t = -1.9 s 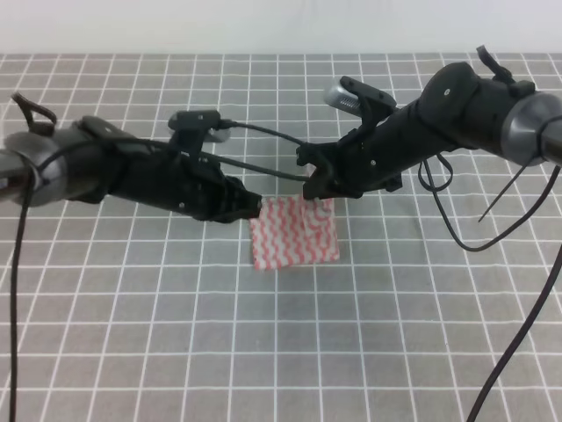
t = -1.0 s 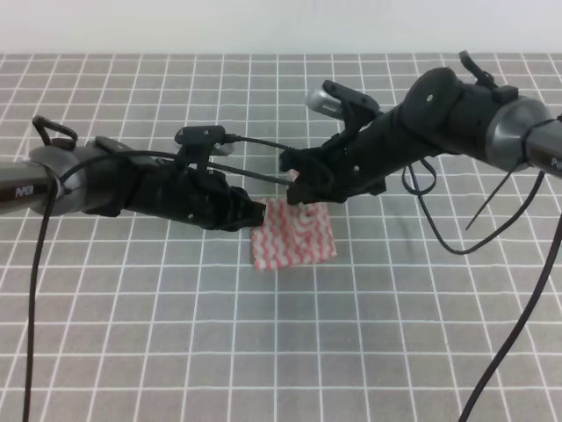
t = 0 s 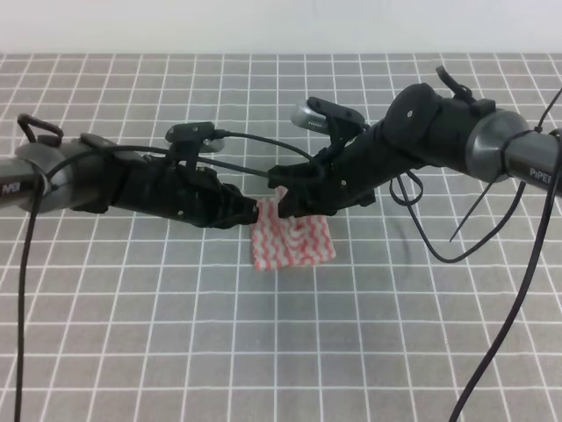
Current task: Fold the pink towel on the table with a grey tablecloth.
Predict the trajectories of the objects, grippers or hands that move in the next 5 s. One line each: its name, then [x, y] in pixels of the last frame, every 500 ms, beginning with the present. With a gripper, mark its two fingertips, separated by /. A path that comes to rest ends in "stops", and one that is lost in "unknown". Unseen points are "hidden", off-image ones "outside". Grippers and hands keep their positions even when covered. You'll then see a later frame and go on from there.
left gripper: [257, 205]/[256, 219] [257, 205]/[255, 219] [261, 195]/[258, 207] [281, 193]/[278, 204] [281, 192]/[279, 203] [280, 192]/[278, 203] [291, 211]/[288, 222] [297, 227]/[293, 238] [292, 218]/[288, 230] [283, 207]/[279, 218] [270, 207]/[267, 218]
right gripper: [270, 178]/[281, 214] [267, 176]/[277, 212] [268, 180]/[275, 217] [297, 182]/[308, 219] [314, 180]/[331, 216] [314, 186]/[332, 224] [307, 192]/[327, 230] [302, 181]/[319, 219] [298, 156]/[310, 193] [291, 170]/[300, 209] [294, 173]/[303, 213]

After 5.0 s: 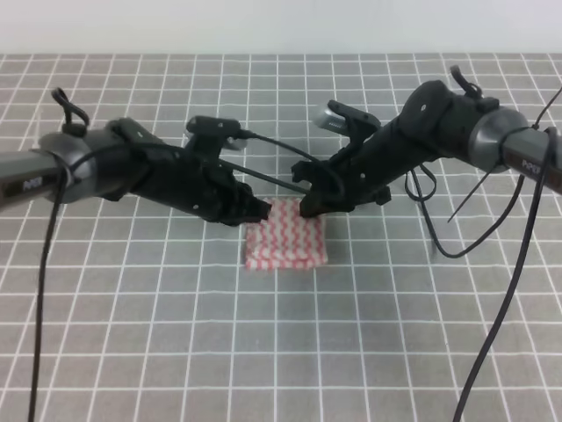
left gripper: [270, 207]/[267, 218] [269, 210]/[265, 223] [268, 214]/[264, 229] [254, 212]/[251, 232] [188, 187]/[192, 228] [123, 187]/[132, 240] [56, 284]/[71, 312] [10, 339]/[27, 351] [2, 334]/[18, 345] stops
right gripper: [294, 173]/[303, 213] [299, 181]/[309, 223] [303, 188]/[315, 233] [315, 189]/[327, 233] [357, 160]/[365, 196] [391, 137]/[395, 166] outside outside outside outside outside

